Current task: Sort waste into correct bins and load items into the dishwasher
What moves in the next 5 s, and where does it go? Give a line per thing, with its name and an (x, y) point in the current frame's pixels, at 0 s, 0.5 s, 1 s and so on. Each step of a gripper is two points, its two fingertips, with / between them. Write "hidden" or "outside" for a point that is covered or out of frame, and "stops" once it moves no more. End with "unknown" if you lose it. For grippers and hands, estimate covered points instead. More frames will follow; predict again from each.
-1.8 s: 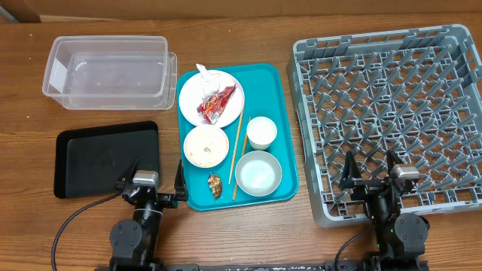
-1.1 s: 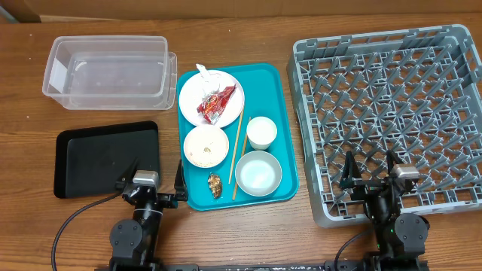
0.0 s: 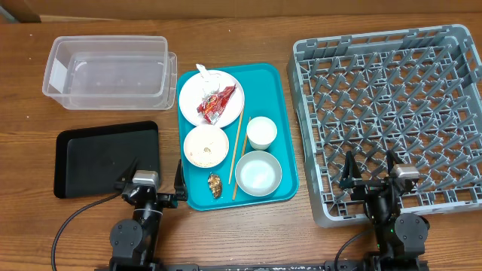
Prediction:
crumpled white napkin: (208, 81) (208, 81) (208, 81) (208, 81) (208, 81) (208, 81) (208, 81) (208, 81) hidden hidden (145, 85)
robot's left gripper: (139, 158)/(179, 161) (137, 158)/(177, 160) (131, 157)/(172, 156) (138, 112)/(179, 113) (151, 93)/(190, 95) (180, 66)/(212, 69) (195, 84)/(217, 86) (209, 86)/(209, 86) (180, 42)/(181, 42) (134, 62)/(154, 59) (179, 68)/(201, 71)
robot's right gripper: (349, 152)/(388, 151) (349, 152)/(388, 151) (351, 157)/(389, 157) (355, 138)/(395, 142) (348, 125)/(386, 133) (346, 128)/(384, 136) (346, 131)/(383, 139) stops

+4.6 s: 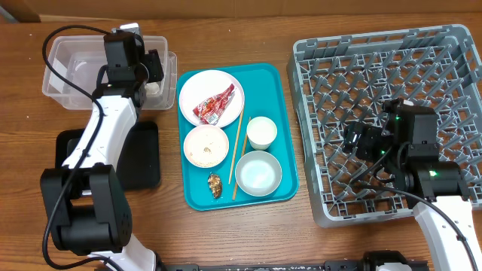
red foil wrapper: (215, 105) (216, 105) (217, 105) (215, 78) (170, 36) (130, 42) (130, 71) (130, 77) stops
white cup: (261, 132) (261, 132) (261, 132) (261, 132) (261, 132) (261, 132) (261, 132) (261, 132) (261, 132) (262, 130) (257, 98)
robot's left gripper: (134, 61)/(155, 58) (190, 75)/(212, 81) (204, 96)/(224, 106) (210, 98)/(210, 98) (160, 48)/(160, 48) (123, 67)/(130, 65) (118, 67)/(135, 63) (137, 65)/(156, 61) (223, 89)/(240, 95) (247, 121)/(256, 126) (242, 94)/(242, 94)

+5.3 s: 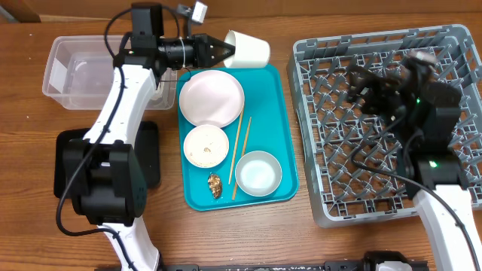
white cup: (247, 50) (271, 68) (283, 76) (282, 74) (295, 82) (308, 89) (309, 92) (324, 96) (415, 127) (469, 153) (464, 161)
robot's left gripper: (236, 50)/(236, 50) (272, 70)/(272, 70) (281, 76)/(281, 76) (271, 68)/(271, 68) (289, 78)/(289, 78) (301, 85)/(301, 85) (288, 79)/(293, 79) (194, 86)/(208, 80) (146, 74)/(167, 71) stops
robot's right gripper: (347, 68)/(381, 73) (301, 95)/(315, 79) (303, 102)/(313, 83) (300, 106)/(309, 86) (301, 105)/(309, 83) (302, 103)/(306, 87) (301, 103)/(307, 90) (317, 102)/(330, 103) (422, 101)/(444, 118) (471, 149)/outside (457, 146)/(479, 173)

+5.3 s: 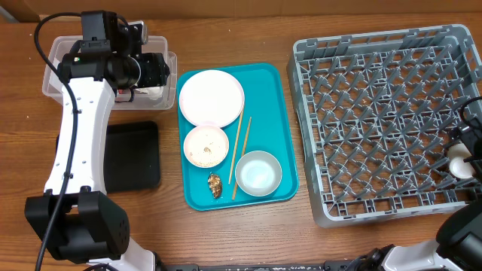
robot's right gripper: (452, 141)/(478, 175) (447, 149)/(472, 180) (464, 162)/(464, 162) (473, 154)/(473, 154) outside (440, 113)/(454, 127) (301, 109)/(322, 106) (259, 152)/(279, 146) (274, 164)/(278, 163) (283, 117)/(283, 117) (430, 24)/(430, 24)

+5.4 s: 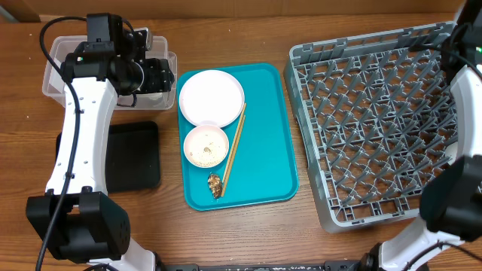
pale grey bowl: hidden (464, 65) (437, 73) hidden (429, 77) stops
robot's right gripper: outside outside (420, 96)/(434, 98) (403, 80)/(416, 84) (327, 97)/(327, 97) (319, 102)/(319, 102) (319, 100)/(319, 100) (314, 99)/(314, 99) (316, 99)/(316, 99) (317, 96)/(317, 96) (320, 91)/(321, 91)

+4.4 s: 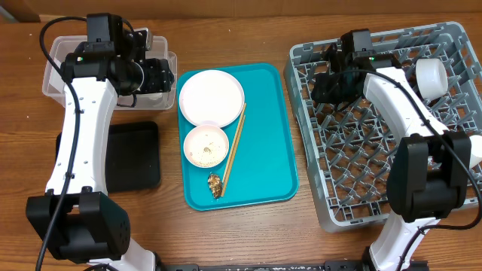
robot's left gripper: (147, 82)/(173, 79) (147, 82)/(173, 79) (147, 82)/(173, 79) (147, 82)/(173, 79) (147, 82)/(173, 79) (147, 82)/(173, 79) (147, 82)/(173, 79) (151, 88)/(176, 85) (197, 109)/(222, 114) (214, 129)/(241, 137) (212, 134)/(239, 140)
robot's right gripper: (317, 96)/(317, 96) (318, 92)/(319, 92) (321, 89)/(322, 89) (313, 85)/(313, 85) (316, 83)/(317, 83) (315, 82)/(318, 82) (311, 81)/(324, 82) (283, 91)/(303, 89) (348, 103)/(376, 110) (367, 110)/(395, 120) (365, 113)/(398, 126)

